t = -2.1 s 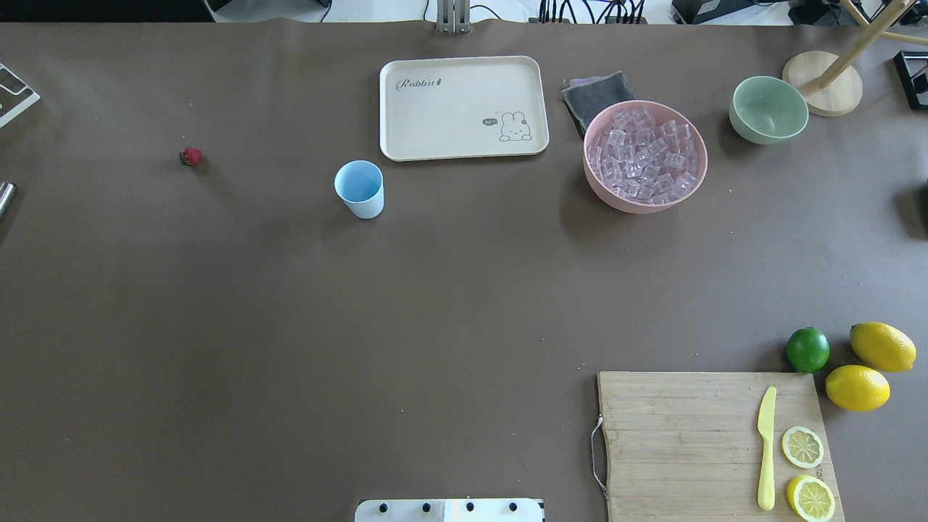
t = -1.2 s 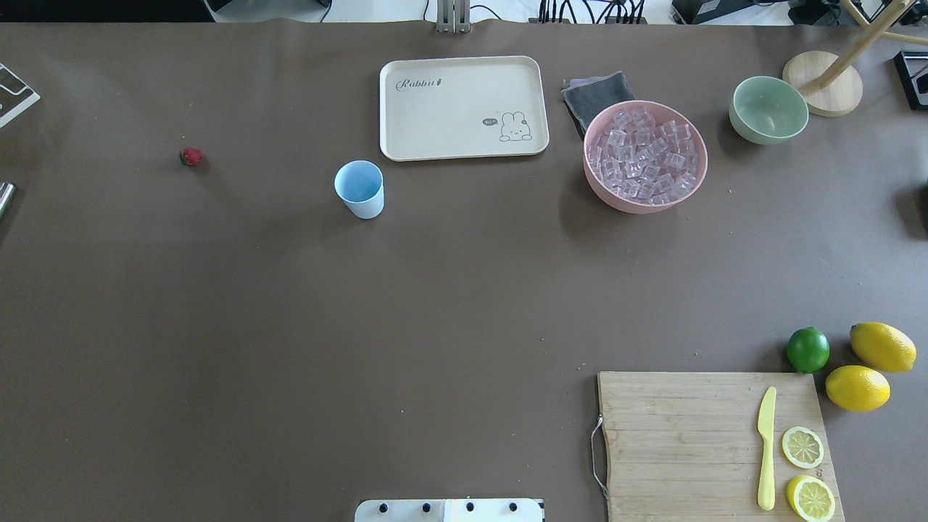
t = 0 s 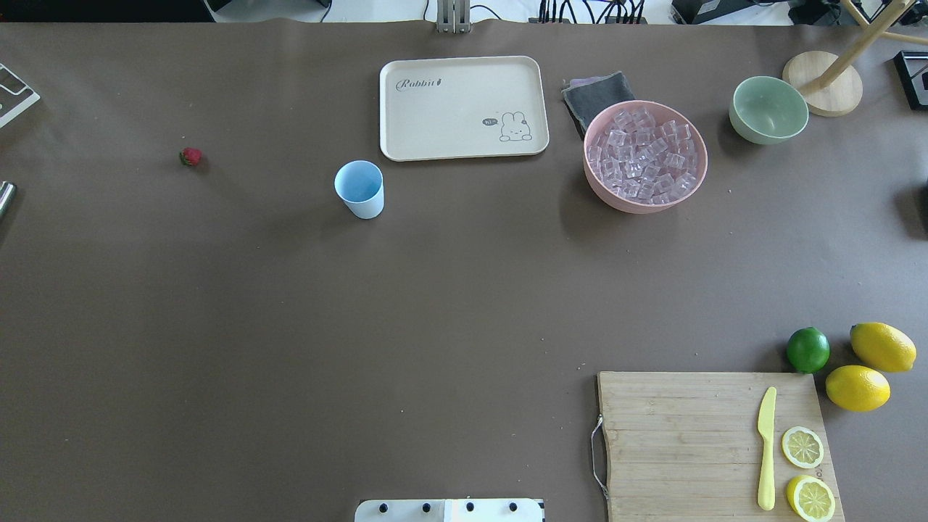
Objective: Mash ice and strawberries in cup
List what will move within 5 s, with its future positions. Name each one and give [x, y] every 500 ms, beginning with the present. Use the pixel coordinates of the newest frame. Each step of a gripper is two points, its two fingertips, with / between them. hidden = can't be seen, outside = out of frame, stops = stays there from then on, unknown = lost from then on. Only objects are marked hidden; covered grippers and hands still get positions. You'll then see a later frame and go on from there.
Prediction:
robot's left gripper: outside outside outside outside outside/[5, 34] outside/[6, 36] outside/[5, 38] outside/[14, 43] outside/[20, 44] stops
robot's right gripper: [927, 82]/outside [923, 79]/outside [851, 72]/[911, 58] [746, 92]/[801, 74] [676, 133]/[727, 114] [654, 163]/[698, 146] [642, 173]/[684, 157] [635, 165]/[674, 151] [631, 172]/[670, 157] [628, 178]/[666, 164] [627, 184]/[662, 170]

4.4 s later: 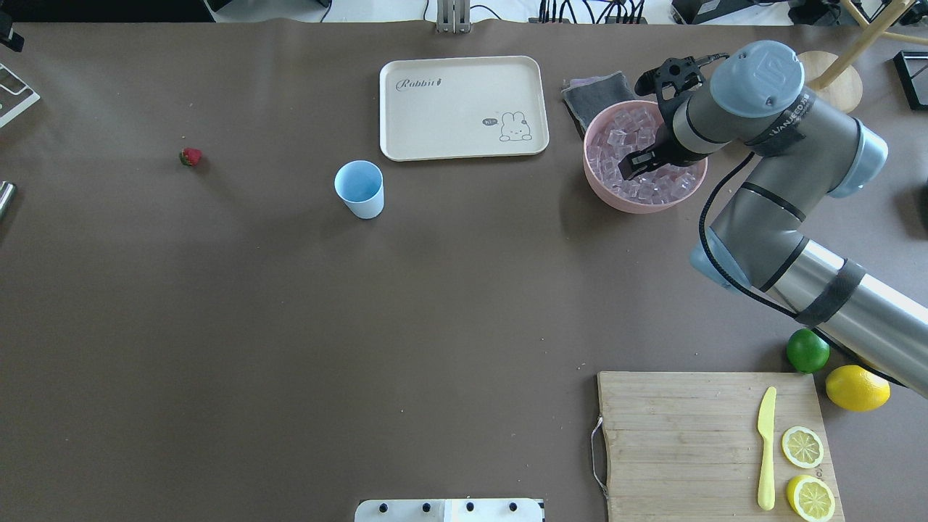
clear ice cube: [642, 170] [642, 171] [641, 172] [641, 169] [643, 157] [633, 135] [602, 92] [522, 91] [443, 92] [387, 125] [356, 163]
robot's left gripper: outside/[20, 45] outside/[18, 49] outside/[17, 51] outside/[17, 53] outside/[16, 51] outside/[21, 47] outside/[29, 38] outside/[49, 36] [2, 23]/[59, 39] stops
robot's right gripper: [628, 176]/[667, 161] [627, 183]/[664, 168] [633, 178]/[656, 169] [644, 170]/[657, 165] [648, 160]/[661, 156] [644, 134]/[657, 130] [600, 89]/[614, 85] [527, 64]/[541, 59] [449, 81]/[463, 75] [396, 110]/[410, 104] [369, 144]/[382, 137]

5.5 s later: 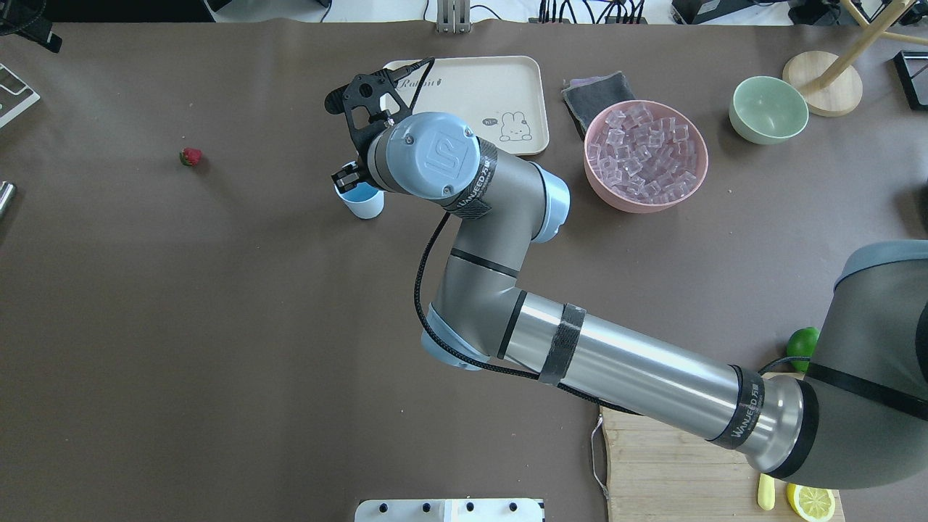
robot's left gripper: [0, 28]/[56, 44] [1, 29]/[57, 45] [5, 31]/[60, 47] [10, 35]/[65, 51] [13, 41]/[68, 57] [15, 40]/[69, 56] [18, 33]/[72, 50] [21, 25]/[75, 43] [20, 20]/[74, 40] [21, 21]/[75, 41] [44, 33]/[96, 54]
robot's right gripper: [361, 166]/[374, 160] [351, 174]/[364, 167] [351, 173]/[363, 166] [349, 170]/[362, 163] [335, 167]/[361, 154] [334, 138]/[386, 114] [398, 69]/[454, 50] [484, 28]/[540, 19] [585, 22]/[639, 20] [651, 56]/[704, 54] [688, 90]/[738, 86]

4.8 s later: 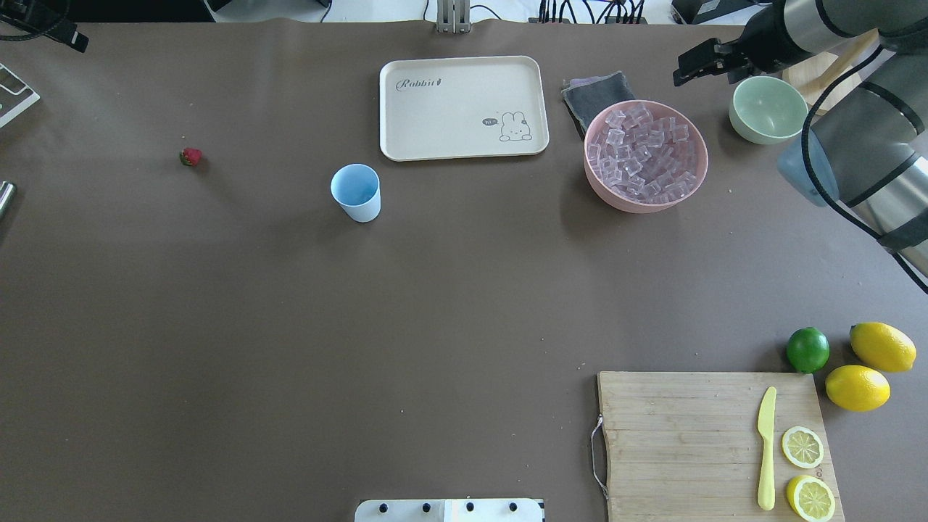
clear ice cube: [618, 174] [618, 174] [618, 174] [618, 174] [618, 174] [617, 175] [616, 177] [617, 166] [623, 142] [629, 118] [569, 100]
robot's left gripper: [30, 24]/[83, 45] [60, 42]/[111, 64] [61, 43]/[113, 65] [55, 38]/[108, 61] [54, 39]/[106, 62] [54, 39]/[106, 62] [53, 41]/[106, 64] [52, 42]/[105, 64] [54, 43]/[107, 66] [58, 41]/[111, 64] [53, 35]/[106, 58]
robot's right gripper: [678, 81]/[728, 78] [668, 101]/[720, 94] [619, 137]/[670, 126] [611, 161]/[659, 148] [619, 164]/[656, 153] [618, 169]/[656, 158] [614, 173]/[649, 163] [623, 166]/[635, 162] [633, 154]/[644, 150] [636, 116]/[649, 112] [568, 80]/[581, 77]

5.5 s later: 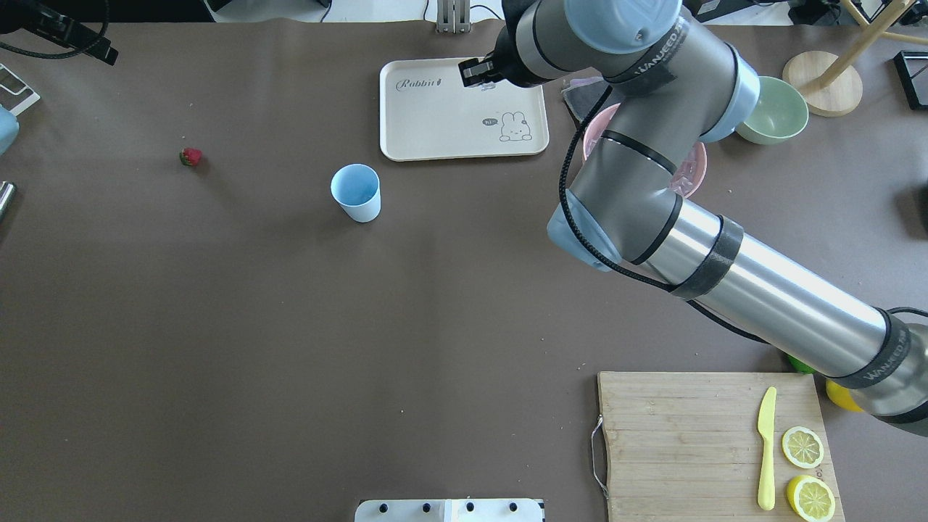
clear ice cube: [486, 86] [418, 112] [356, 139] [345, 169] hidden hidden hidden hidden hidden hidden hidden
robot's right gripper: [477, 77]/[491, 73] [398, 99]/[412, 94] [365, 119]/[378, 114] [350, 148]/[363, 143] [344, 171]/[356, 166] [346, 175]/[357, 169] [337, 170]/[364, 154] [349, 147]/[399, 121] [448, 104]/[500, 83] [549, 98]/[603, 80] [588, 96]/[645, 87]

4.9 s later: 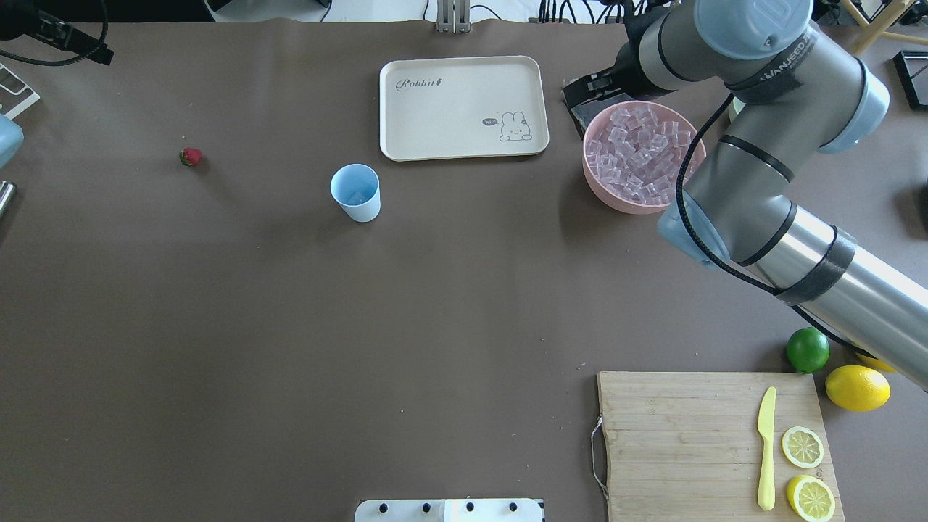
clear ice cube: [628, 155] [628, 155] [628, 155] [628, 155] [628, 155] [628, 157] [628, 158] [633, 151] [606, 118] [555, 69] [526, 41]
robot's right gripper: [587, 97]/[644, 86] [596, 115]/[651, 110] [601, 140]/[654, 133] [615, 142]/[663, 137] [610, 142]/[657, 138] [610, 146]/[649, 142] [621, 142]/[635, 140] [624, 136]/[639, 134] [627, 112]/[642, 110] [563, 53]/[578, 52] [478, 27]/[494, 25]

